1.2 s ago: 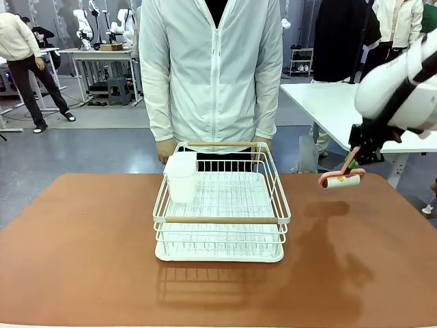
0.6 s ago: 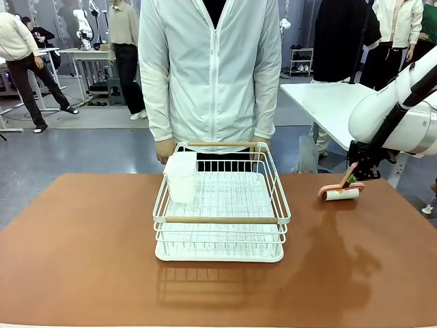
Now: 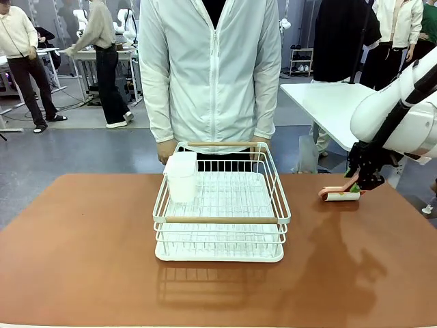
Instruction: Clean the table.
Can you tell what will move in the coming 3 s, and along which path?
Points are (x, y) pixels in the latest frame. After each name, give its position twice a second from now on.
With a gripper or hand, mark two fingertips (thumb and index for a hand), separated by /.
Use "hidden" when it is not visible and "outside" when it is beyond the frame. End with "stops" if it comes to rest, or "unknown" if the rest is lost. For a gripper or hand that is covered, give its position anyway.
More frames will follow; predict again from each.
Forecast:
pink lint roller: (343, 191) (345, 199) stops
human hand on the left: (174, 161)/(169, 165) (175, 161)/(170, 165) (175, 161)/(170, 165) (174, 161)/(169, 165) (172, 161)/(167, 165) (169, 163)/(164, 168) (167, 165)/(163, 170)
human hand on the right: (252, 160)/(257, 164) (253, 160)/(258, 164) (253, 160)/(258, 164) (253, 159)/(257, 163) (249, 157)/(254, 161) (245, 155)/(248, 159) (244, 154)/(246, 159)
robot's right gripper: (355, 191)/(349, 175) (375, 199)/(360, 176) (382, 202)/(365, 180) stops

